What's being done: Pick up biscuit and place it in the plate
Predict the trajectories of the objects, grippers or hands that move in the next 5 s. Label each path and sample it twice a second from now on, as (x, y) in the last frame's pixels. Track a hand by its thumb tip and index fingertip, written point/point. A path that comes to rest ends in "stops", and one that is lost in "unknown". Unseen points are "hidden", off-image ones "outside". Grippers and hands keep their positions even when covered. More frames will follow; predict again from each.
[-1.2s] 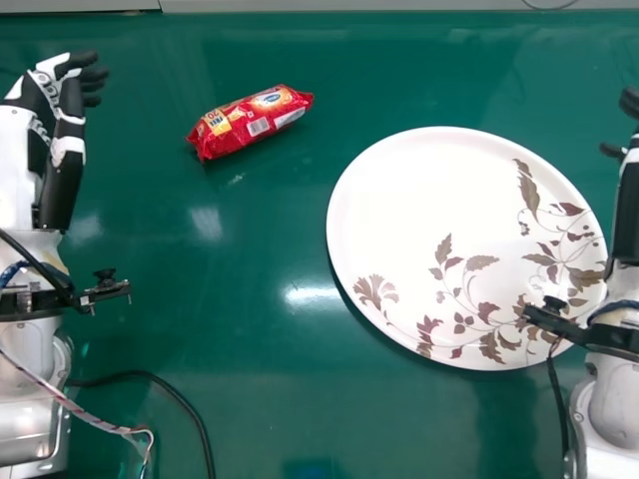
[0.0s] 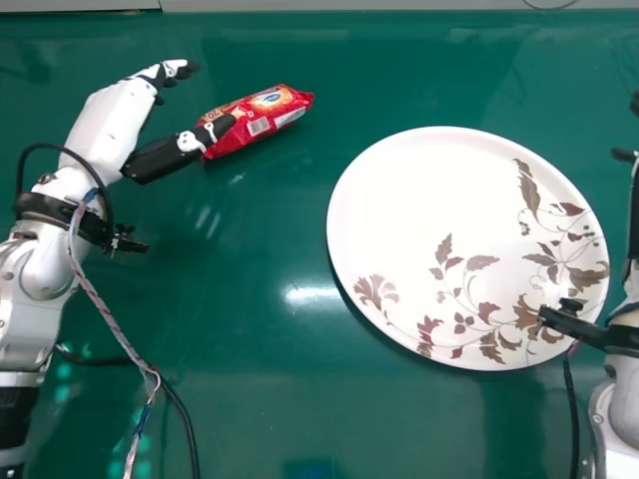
red biscuit packet: (250, 123) (250, 123) (250, 123) (250, 123) (241, 107) (241, 103) (260, 109) (329, 120) (398, 132) (448, 179) (447, 184)
left hand: (234, 119)/(198, 67) (269, 103)/(237, 59) (285, 116)/(251, 76) (278, 131)/(246, 95) (269, 111)/(240, 81) (269, 106)/(241, 78) (287, 114)/(259, 82) (355, 133)/(331, 88) (423, 152)/(403, 94) (471, 200)/(452, 145) (471, 201)/(453, 156)
right hand: (611, 152)/(633, 102) (611, 151)/(633, 100) (613, 159)/(637, 106) (619, 157)/(637, 104) (622, 155)/(637, 103) (627, 153)/(637, 102) (630, 151)/(637, 101) (622, 150)/(635, 100) (613, 149)/(631, 98) (612, 146)/(631, 94) (614, 143)/(633, 91)

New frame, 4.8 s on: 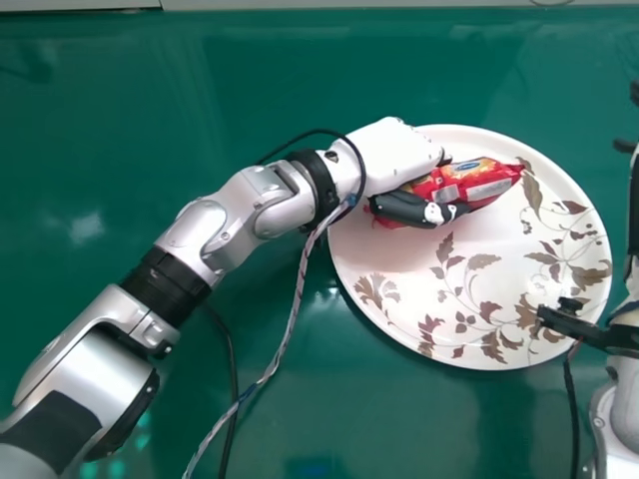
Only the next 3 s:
red biscuit packet: (446, 190) (447, 177) (462, 182) (476, 204) (486, 224) stops
left hand: (469, 208)/(451, 162) (473, 191)/(454, 149) (486, 198)/(469, 152) (500, 211)/(505, 143) (505, 205)/(526, 119) (468, 113)/(492, 64) (413, 3)/(444, 12)
right hand: (613, 144)/(632, 92) (616, 142)/(635, 90) (615, 135)/(631, 83) (613, 132)/(631, 77) stops

